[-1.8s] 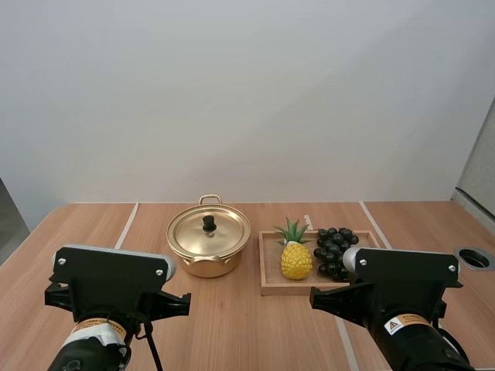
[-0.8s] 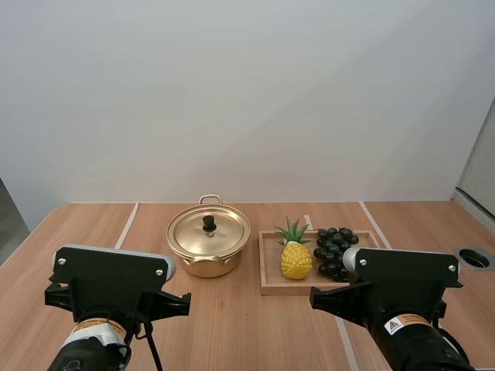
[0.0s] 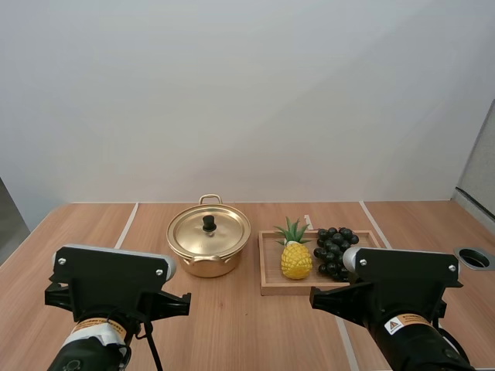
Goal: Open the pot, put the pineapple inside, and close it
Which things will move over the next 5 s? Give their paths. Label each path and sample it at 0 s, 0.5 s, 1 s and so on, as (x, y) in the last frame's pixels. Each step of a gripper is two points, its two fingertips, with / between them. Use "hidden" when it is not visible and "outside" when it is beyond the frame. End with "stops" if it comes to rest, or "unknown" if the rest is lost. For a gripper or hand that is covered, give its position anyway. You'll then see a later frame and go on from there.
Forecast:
robot's left gripper: (137, 266)/(137, 266) (138, 266)/(138, 266) (139, 266)/(139, 266) (139, 266)/(139, 266) (139, 266)/(139, 266) (139, 266)/(139, 266) (139, 266)/(139, 266) (117, 269)/(157, 263) (102, 246)/(155, 243) (75, 143)/(145, 162) (21, 25)/(110, 39)
robot's right gripper: (355, 276)/(355, 276) (352, 276)/(352, 276) (360, 278)/(360, 278) (360, 278)/(360, 278) (361, 278)/(361, 278) (361, 278)/(361, 278) (366, 278)/(366, 278) (347, 280)/(390, 277) (346, 275)/(394, 270) (365, 201)/(422, 181) (377, 117)/(443, 110)

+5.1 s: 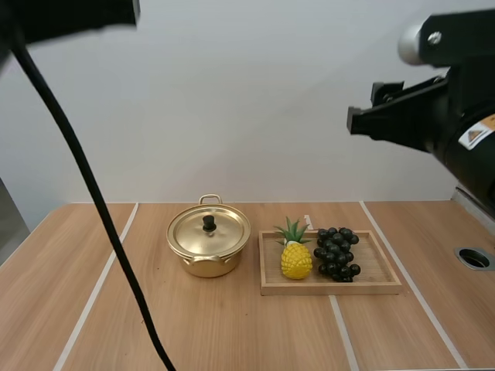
gold pot lid with black knob: (209, 230) (209, 230) (209, 230) (209, 230) (209, 230) (209, 230) (209, 230) (209, 230) (209, 230) (209, 216) (198, 117)
robot's left gripper: outside outside (184, 68)/(221, 81) (191, 158)/(220, 171) (191, 185)/(213, 203) (197, 208)/(219, 222) (199, 217)/(219, 230) (199, 213)/(218, 228) (202, 219)/(221, 232) (208, 220)/(216, 225) (205, 129)/(214, 135)
robot's right gripper: (376, 94)/(442, 90) (361, 100)/(426, 93) (356, 114)/(420, 103) (362, 117)/(426, 107) (365, 118)/(430, 107) (367, 123)/(431, 114) (370, 123)/(435, 116) (373, 125)/(438, 118) (372, 126)/(437, 118) (371, 128)/(436, 119) (369, 129)/(433, 121)

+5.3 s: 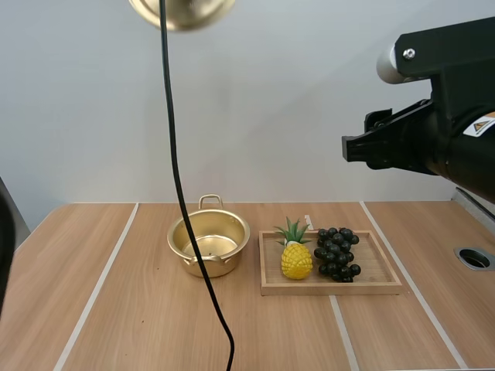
yellow toy pineapple: (295, 252) (295, 252) (295, 252) (295, 252) (295, 252) (295, 252) (295, 252) (297, 251) (298, 236) (297, 172) (260, 153)
robot's right gripper: (368, 129)/(432, 121) (337, 134)/(390, 131) (286, 190)/(320, 195) (293, 210)/(325, 215) (279, 242)/(309, 238) (281, 254)/(312, 243) (281, 265)/(311, 254) (281, 265)/(309, 254) (282, 257)/(309, 247) (280, 187)/(311, 177) (247, 152)/(278, 144)

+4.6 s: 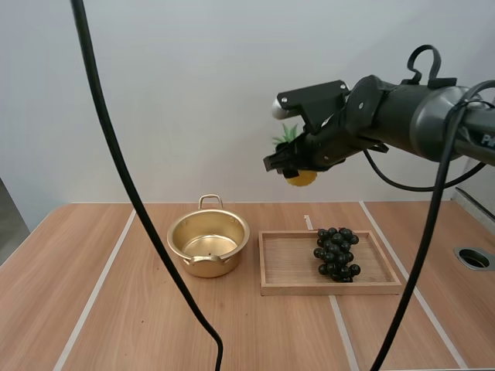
gold pot lid with black knob: hidden hidden hidden hidden hidden hidden hidden hidden (173, 54) (188, 138) (191, 180)
yellow toy pineapple: (296, 157) (251, 151) (193, 198) (200, 221) (201, 229) (203, 231) stops
robot's left gripper: outside outside outside outside outside outside outside outside outside (186, 124)/(197, 129) (192, 162)/(201, 166)
robot's right gripper: (278, 171)/(310, 162) (233, 163)/(263, 154) (179, 215)/(204, 196) (188, 231)/(210, 211) (186, 244)/(208, 223) (186, 249)/(207, 224) (231, 164)/(261, 149) (323, 74)/(367, 72) (335, 45)/(385, 43) (333, 46)/(384, 42) (333, 50)/(385, 41)

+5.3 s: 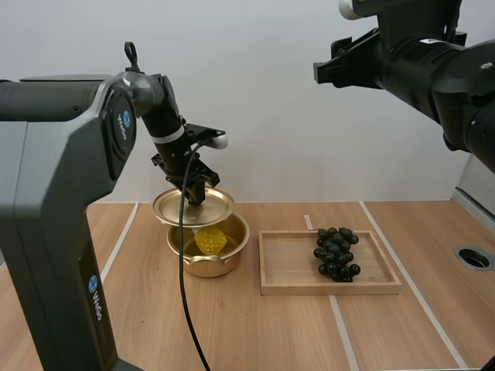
gold pot lid with black knob: (193, 206) (201, 222) (206, 203) (206, 216) (206, 229) stops
yellow toy pineapple: (204, 233) (211, 243) (212, 243) hidden hidden hidden hidden hidden hidden hidden hidden
robot's left gripper: (193, 196)/(202, 200) (200, 214)/(209, 217) (204, 195)/(213, 200) (202, 218)/(210, 223) (205, 225)/(213, 230) (207, 224)/(216, 230) (204, 219)/(225, 232) (179, 92)/(214, 99) (102, 33)/(167, 49) (36, 54)/(130, 67) (88, 159)/(152, 168)
robot's right gripper: (334, 52)/(385, 41) (333, 54)/(384, 43) (325, 64)/(373, 55) (325, 64)/(373, 55) (324, 65)/(372, 56) (324, 65)/(372, 56) (319, 69)/(366, 59) (319, 69)/(366, 60) (294, 102)/(336, 91) (332, 82)/(379, 76) (352, 157)/(400, 154)

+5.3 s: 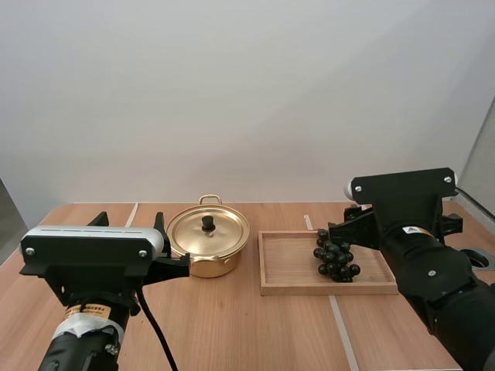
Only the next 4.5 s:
robot's left gripper: (105, 219)/(159, 219) (124, 253)/(173, 257) (121, 257)/(170, 263) (113, 269)/(162, 263) (112, 273)/(159, 259) (106, 271)/(156, 262) (130, 267)/(133, 267) stops
robot's right gripper: (353, 213)/(399, 210) (358, 243)/(405, 240) (349, 239)/(394, 238) (337, 235)/(384, 231) (351, 210)/(404, 208) (368, 193)/(425, 193) (331, 230)/(380, 222) (332, 270)/(379, 267) (333, 271)/(380, 267) (356, 276)/(356, 276)

